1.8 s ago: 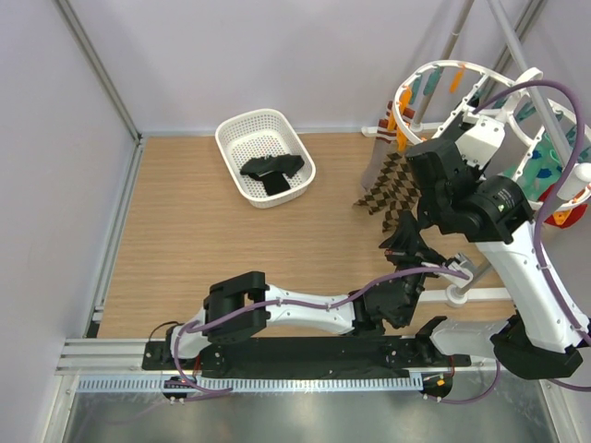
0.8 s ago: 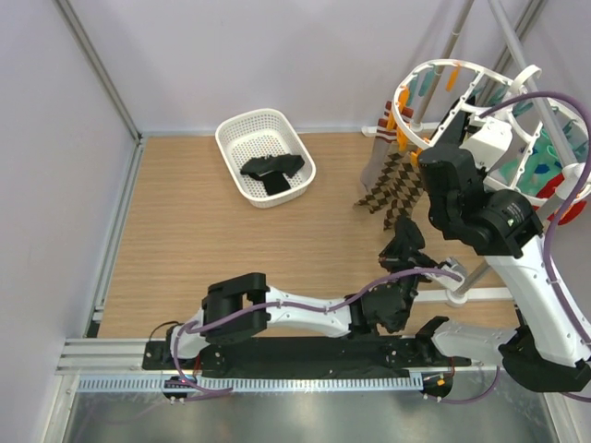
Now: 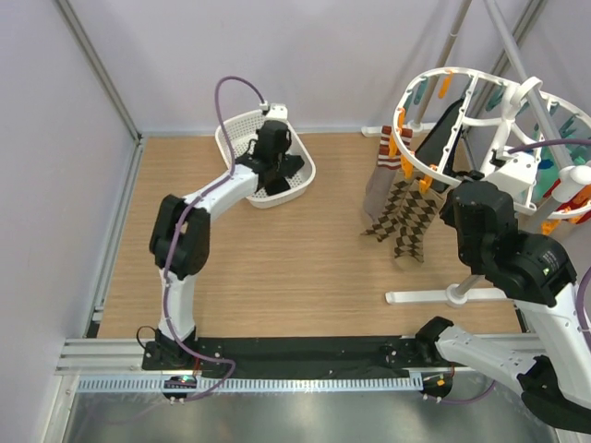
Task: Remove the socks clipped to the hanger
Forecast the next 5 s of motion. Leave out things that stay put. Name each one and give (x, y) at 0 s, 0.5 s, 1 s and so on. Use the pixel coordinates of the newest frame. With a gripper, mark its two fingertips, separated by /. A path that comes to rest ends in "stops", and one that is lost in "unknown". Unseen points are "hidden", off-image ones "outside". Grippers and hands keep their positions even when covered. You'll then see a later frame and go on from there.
brown argyle sock: (416, 226) (416, 229) (417, 233) (417, 234) (416, 236) (421, 231) (425, 226) (425, 223) (425, 221) stops
brown argyle sock: (391, 211) (392, 215) (392, 219) (394, 219) (395, 220) (402, 218) (407, 216) (407, 214) (407, 212) (405, 211) (402, 216)
robot's left gripper: (273, 147)/(274, 147) (267, 158)/(292, 163) (366, 200)/(382, 221) (390, 214)/(402, 233) (398, 211)/(413, 232) (417, 236)/(443, 261) (394, 235)/(426, 251) (391, 234)/(422, 247) (407, 238)/(437, 253) (417, 231)/(417, 231) (397, 233)/(397, 233)
robot's right gripper: (452, 193)/(459, 196) (454, 201)/(461, 204) (456, 202)/(464, 205) (458, 203)/(465, 206) (459, 204)/(466, 207) (459, 204)/(466, 207) (462, 206)/(469, 209) (461, 207)/(468, 210) (456, 209)/(464, 212) (447, 207)/(469, 216) (445, 207)/(478, 214)

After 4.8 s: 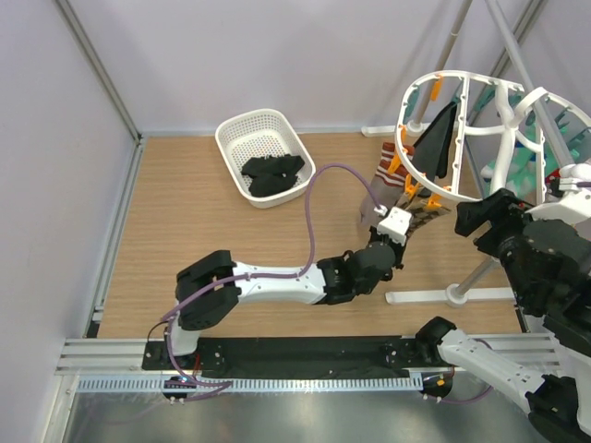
brown argyle sock: (423, 215) (420, 226) (417, 236) (417, 237) (417, 238) (417, 239) (417, 240) (415, 241) (412, 247) stops
brown argyle sock: (404, 210) (399, 222) (393, 233) (395, 229) (397, 224) (400, 223) (401, 226) (400, 229) stops
robot's left gripper: (405, 233)/(405, 233) (393, 226)/(393, 226) (408, 234)/(417, 245) (406, 234)/(416, 247) (411, 219)/(420, 236) (416, 226)/(420, 243) (422, 231)/(425, 245) (426, 235)/(426, 235) (418, 223)/(418, 224) (416, 235)/(416, 235) (417, 232)/(417, 232)
robot's right gripper: (459, 203)/(491, 217) (415, 206)/(444, 206) (415, 206)/(444, 202) (422, 206)/(451, 202) (426, 208)/(455, 204) (425, 209)/(455, 205) (424, 213)/(453, 209) (417, 212)/(446, 209) (414, 208)/(444, 203) (423, 206)/(455, 201) (415, 206)/(447, 199)

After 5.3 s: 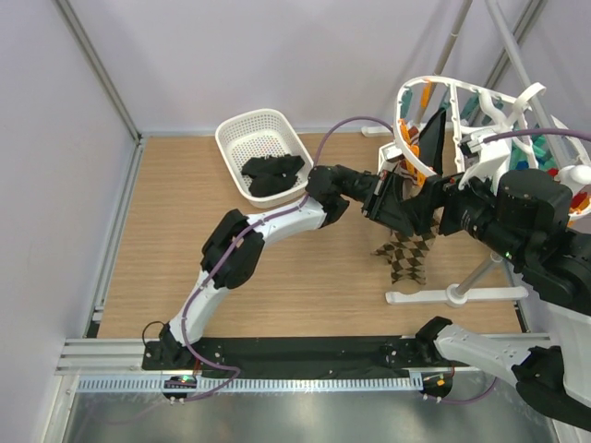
robot's right gripper: (398, 202)/(430, 192) (413, 198)/(449, 194) (420, 216)/(456, 214) (420, 201)/(458, 196) (420, 197)/(459, 192) (412, 241)/(448, 232) (453, 214)/(476, 209) (425, 215)/(462, 207) (437, 210)/(474, 205) (432, 206)/(468, 203) (322, 190)/(369, 176)

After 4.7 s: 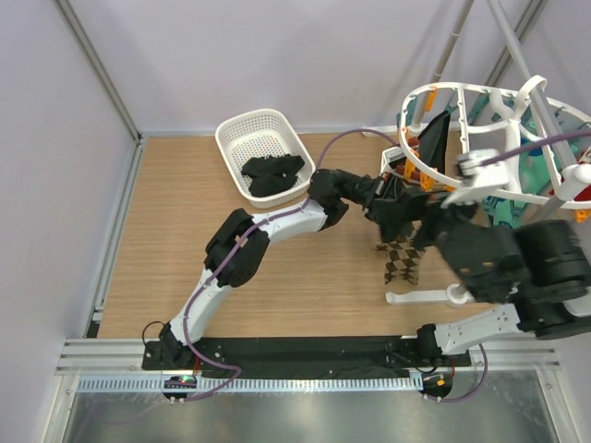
brown argyle sock: (408, 242) (409, 240) (408, 238) (405, 233) (402, 228) stops
brown argyle sock: (396, 224) (396, 224) (396, 223) (394, 213) (393, 203) (391, 200) (391, 197) (392, 197) (392, 196) stops
white round clip hanger: (502, 144) (502, 144) (502, 143) (500, 143) (497, 142) (496, 137) (495, 130) (494, 127) (492, 124) (490, 124) (488, 126)
robot's left gripper: (412, 233)/(412, 233) (411, 229)/(411, 229) (411, 229)/(411, 229) (407, 219)/(407, 219) (406, 220)/(406, 220) stops
robot's right gripper: (371, 202)/(417, 195) (343, 159)/(387, 150) (403, 166)/(448, 163) (396, 200)/(438, 194) (409, 199)/(453, 191) (402, 188)/(445, 181) (399, 175)/(437, 170) (396, 167)/(433, 164) (395, 170)/(430, 171) (397, 164)/(426, 165) (411, 163)/(420, 163)

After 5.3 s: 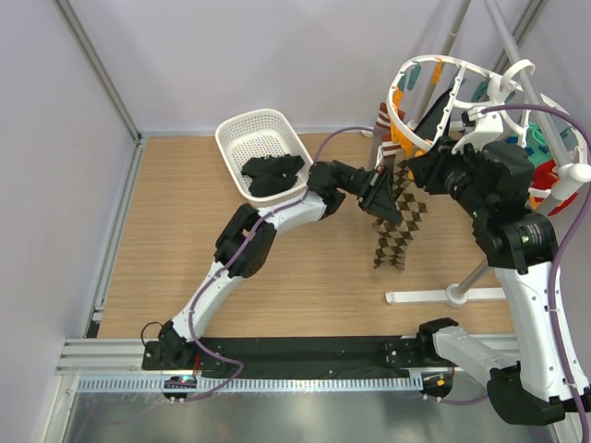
brown argyle sock: (399, 231) (365, 224) (333, 181) (281, 171) (273, 169) (265, 168) stops
brown argyle sock: (393, 191) (391, 185) (389, 194) (389, 208) (389, 203) (389, 207) (388, 206) (387, 208) (394, 220) (388, 208) (391, 212)
white round clip hanger: (488, 126) (487, 128) (488, 130) (492, 136) (493, 138) stops
robot's left gripper: (402, 223)/(402, 223) (360, 203)/(360, 203) (332, 147)/(332, 147) (273, 137)/(274, 137) (259, 133)/(259, 133) (254, 144)/(271, 142) (348, 178)/(358, 193) (379, 204)/(389, 221) (395, 211)/(396, 211) (394, 202)/(394, 202) (392, 202)/(392, 202)
robot's right gripper: (412, 161)/(421, 161) (417, 162)/(426, 162) (419, 167)/(428, 167) (420, 179)/(430, 178) (420, 180)/(430, 179) (420, 181)/(430, 180) (418, 183)/(428, 183) (419, 187)/(428, 186) (426, 194)/(447, 199) (456, 187)/(480, 201) (429, 148)/(451, 161)

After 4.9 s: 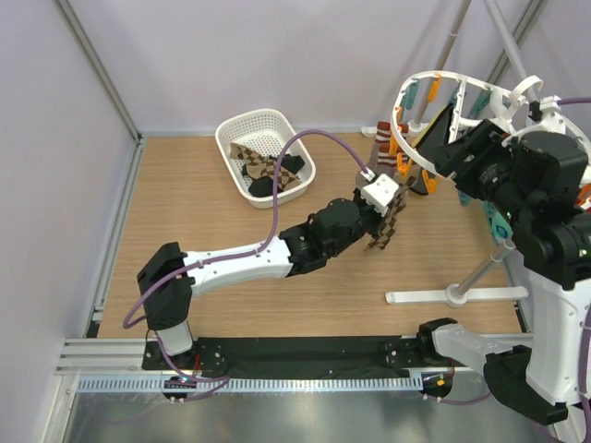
brown argyle sock: (392, 213) (387, 202) (388, 201) (389, 200) (390, 199) (391, 198) (395, 206) (399, 215) (391, 219) (387, 221) (392, 216)
robot's left gripper: (393, 202)/(393, 202) (388, 194)/(389, 195) (387, 196)/(387, 196) (381, 198)/(381, 198) (374, 191)/(374, 192) (383, 197)/(383, 197) (390, 210)/(390, 210) (393, 220)/(394, 221) (392, 219)/(393, 219) (388, 212)/(389, 212) (396, 208)/(396, 208)
robot's right gripper: (432, 150)/(455, 164) (434, 120)/(459, 133) (366, 150)/(394, 153) (402, 156)/(427, 162) (401, 160)/(427, 169) (396, 153)/(420, 164) (403, 159)/(426, 169) (426, 169)/(448, 180) (409, 169)/(430, 179) (408, 217)/(439, 221) (380, 239)/(412, 239)

